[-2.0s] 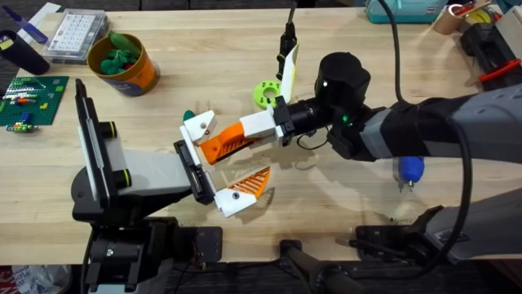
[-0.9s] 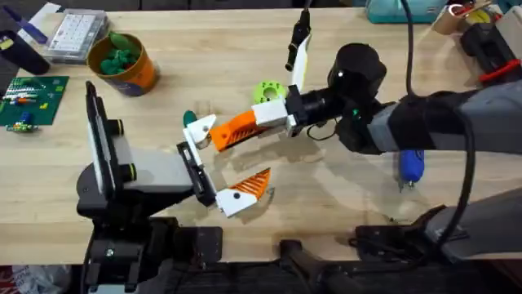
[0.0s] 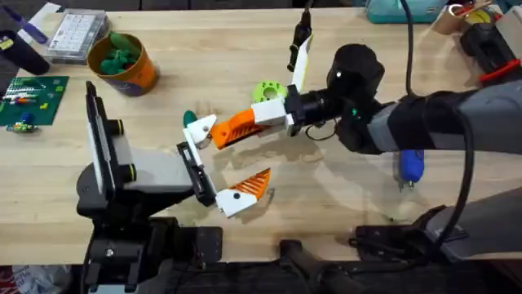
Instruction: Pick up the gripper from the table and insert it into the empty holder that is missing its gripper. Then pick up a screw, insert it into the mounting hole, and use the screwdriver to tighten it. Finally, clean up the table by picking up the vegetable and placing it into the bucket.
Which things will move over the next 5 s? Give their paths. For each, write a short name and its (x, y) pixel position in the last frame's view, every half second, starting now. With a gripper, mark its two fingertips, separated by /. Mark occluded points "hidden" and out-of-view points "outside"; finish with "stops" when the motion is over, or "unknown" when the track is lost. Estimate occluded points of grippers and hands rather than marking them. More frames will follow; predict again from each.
orange gripper finger: (235, 132) (232, 131) (227, 129) (225, 128) (225, 128) (221, 137) (222, 136) (224, 135) (229, 133) (237, 134) (237, 134)
left gripper: (270, 167)/(215, 115) (268, 164)/(213, 115) (266, 158)/(207, 113) (263, 155)/(206, 112) (263, 155)/(206, 112) (268, 167)/(214, 115) (269, 168)/(214, 116) (269, 168)/(215, 116) (271, 171)/(217, 117) (273, 180)/(223, 123) (273, 180)/(223, 123)
right gripper: (225, 127)/(229, 137) (221, 125)/(226, 136) (215, 123)/(220, 134) (214, 123)/(219, 133) (214, 123)/(219, 133) (210, 131)/(216, 142) (211, 130)/(217, 141) (212, 128)/(219, 140) (216, 121)/(227, 137) (223, 115)/(233, 133) (236, 124)/(243, 135)

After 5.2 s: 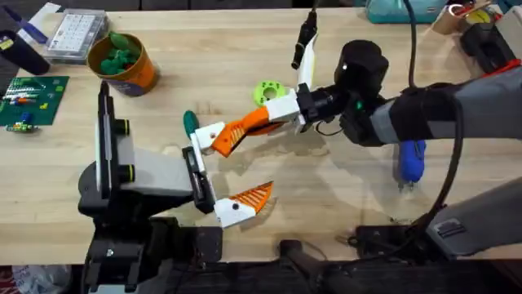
right gripper: (241, 127)/(246, 136) (241, 128)/(246, 136) (240, 129)/(244, 136) (232, 125)/(236, 133) (223, 131)/(227, 140) (230, 143)/(233, 153) (243, 138)/(247, 148) (241, 130)/(247, 140) (244, 137)/(247, 143) stops

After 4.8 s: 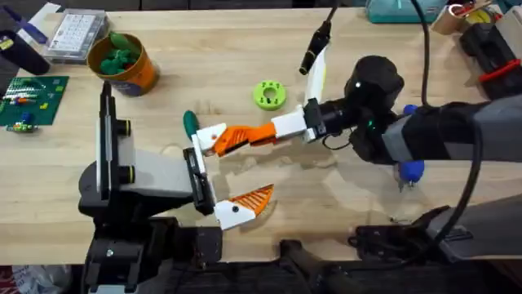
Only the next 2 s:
orange gripper finger: (237, 138) (223, 134) (219, 131) (223, 134) (227, 137)
left gripper: (274, 184)/(226, 124) (272, 175)/(220, 120) (269, 169)/(216, 118) (271, 176)/(221, 120) (273, 182)/(225, 123)
right gripper: (248, 139)/(251, 145) (233, 138)/(237, 144) (228, 134)/(231, 140) (228, 136)/(232, 142) (229, 139)/(232, 145)

